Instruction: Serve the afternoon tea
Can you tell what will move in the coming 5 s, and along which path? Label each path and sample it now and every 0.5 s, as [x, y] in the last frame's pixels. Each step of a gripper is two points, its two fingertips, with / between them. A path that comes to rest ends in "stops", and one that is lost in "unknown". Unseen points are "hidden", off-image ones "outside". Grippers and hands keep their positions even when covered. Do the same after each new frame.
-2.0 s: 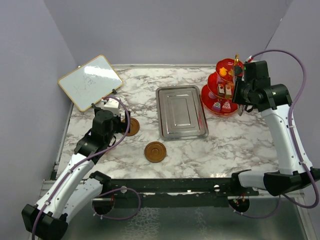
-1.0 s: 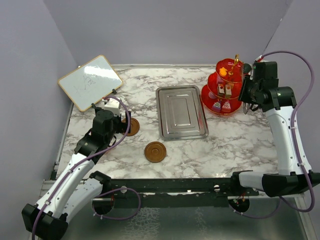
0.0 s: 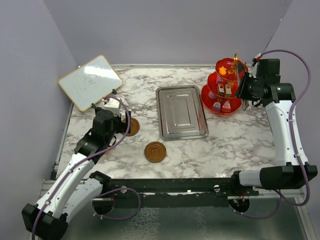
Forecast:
metal tongs: [243, 86] [245, 88] [245, 88] [243, 88] [247, 85] [252, 80] [255, 74] [231, 75] [209, 90] [196, 114] [193, 116]
robot's right gripper: [236, 94]/[243, 95] [239, 95]/[245, 97] [239, 95]/[245, 96] [238, 96]/[244, 97] [237, 95]/[245, 97] [240, 94]/[248, 95] [245, 84]/[252, 86] [225, 88]/[230, 87] [207, 101]/[211, 101] [195, 124]/[200, 123] [189, 125]/[193, 124]

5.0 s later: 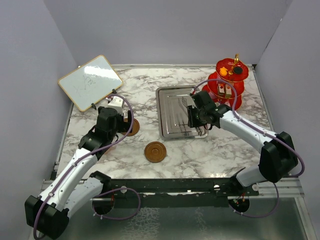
metal tongs: [193, 116] [189, 117] [185, 118] [182, 118] [182, 118] [182, 118] [182, 118] [182, 118] [180, 117] [175, 114] [171, 112]
steel tray: [182, 113] [182, 113] [182, 113] [182, 113] [182, 113] [182, 113] [182, 113] [182, 113] [179, 111] [175, 108] [171, 105]
robot's left gripper: [112, 117]/[131, 120] [112, 117]/[131, 120] [112, 117]/[131, 120] [112, 117]/[131, 120] [114, 117]/[133, 120] [134, 118]/[150, 121] [148, 127]/[163, 130] [151, 126]/[164, 128] [155, 124]/[164, 125] [158, 117]/[161, 118] [147, 108]/[150, 108]
robot's right gripper: [189, 125]/[193, 124] [185, 127]/[189, 126] [181, 129]/[187, 128] [180, 128]/[189, 127] [180, 129]/[193, 127] [186, 119]/[199, 118] [189, 131]/[201, 129] [191, 136]/[203, 134] [191, 137]/[203, 135] [191, 138]/[203, 136] [190, 141]/[201, 139]

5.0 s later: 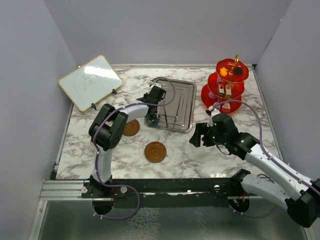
brown wooden coaster: [155, 152] [155, 152] [155, 152] [155, 152] [157, 152] [180, 148] [186, 146] [187, 146] [194, 143] [201, 139] [204, 139]
robot's left gripper: [147, 108]/[150, 108] [142, 103]/[149, 104] [126, 90]/[142, 91] [111, 113]/[130, 114] [110, 116]/[129, 117] stops
robot's right gripper: [190, 141]/[201, 139] [185, 146]/[194, 144] [168, 157]/[177, 153] [157, 154]/[168, 149] [165, 152]/[176, 148] [188, 143]/[200, 143] [183, 141]/[192, 140] [175, 151]/[184, 148] [183, 145]/[193, 143] [192, 140]/[202, 139] [192, 136]/[202, 134]

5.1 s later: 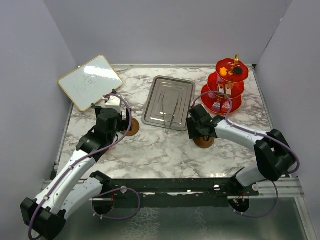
light blue mug: [111, 123] [111, 123] [111, 123] [111, 123] [111, 123] [111, 123] [111, 122] [113, 121] [134, 126] [149, 130] [157, 134]
robot's left gripper: [110, 116]/[129, 118] [110, 116]/[129, 118] [106, 119]/[125, 120] [95, 116]/[110, 113] [96, 118]/[106, 116] [101, 121]/[105, 120] [102, 120]/[103, 120] [103, 119]/[104, 119] [126, 122]/[128, 122] [142, 129]/[144, 129] [147, 132]/[149, 132]
robot's right gripper: [191, 135]/[200, 133] [186, 132]/[196, 130] [180, 135]/[188, 133] [178, 136]/[187, 135] [179, 138]/[188, 136] [180, 138]/[188, 136] [180, 137]/[188, 135] [181, 138]/[189, 135] [180, 142]/[189, 136] [170, 151]/[177, 142] [165, 148]/[172, 139]

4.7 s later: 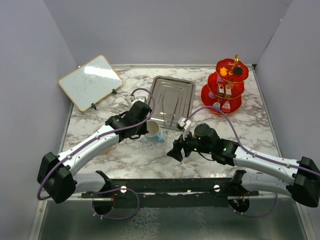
light blue mug: [154, 131] [158, 136] [161, 136] [163, 135] [168, 135] [178, 136] [188, 136] [197, 135] [205, 134] stops
robot's left gripper: [144, 129]/[145, 129] [148, 133]/[150, 133] [154, 133]/[155, 133] [154, 132]/[155, 132] [157, 130]/[160, 130] [156, 131]/[169, 133] [146, 130]/[165, 133] [140, 128]/[159, 131] [125, 122]/[144, 124] [118, 126]/[136, 128] [116, 125]/[135, 127]
robot's right gripper: [168, 152]/[174, 143] [165, 148]/[172, 140] [166, 144]/[170, 139] [167, 143]/[168, 141] [171, 142]/[173, 140] [181, 144]/[183, 142] [196, 139]/[198, 138] [203, 142]/[206, 141] [204, 141]/[206, 141] stops

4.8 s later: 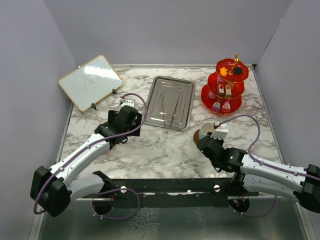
brown wooden coaster: [204, 139] [204, 139] [204, 139] [204, 139] [204, 139] hidden [204, 139] [205, 139] [208, 141] stops
light blue mug: [207, 133] [207, 133] [207, 133] [207, 133] [207, 133] hidden [207, 134] [208, 135] [211, 137] stops
robot's left gripper: [117, 125]/[135, 128] [116, 125]/[134, 127] [116, 125]/[134, 127] [116, 125]/[134, 127] [115, 124]/[134, 126] [112, 123]/[131, 124] [112, 123]/[131, 124] [112, 123]/[131, 124] [112, 123]/[131, 124] [122, 122]/[140, 124] [130, 126]/[143, 126]
robot's right gripper: [205, 140]/[208, 141] [204, 137]/[209, 138] [207, 137]/[210, 138] [207, 135]/[211, 135] [185, 135]/[189, 134] [178, 142]/[185, 138] [183, 141]/[188, 139] [190, 135]/[194, 134] [196, 134]/[200, 133] [183, 132]/[189, 130] [178, 131]/[185, 129]

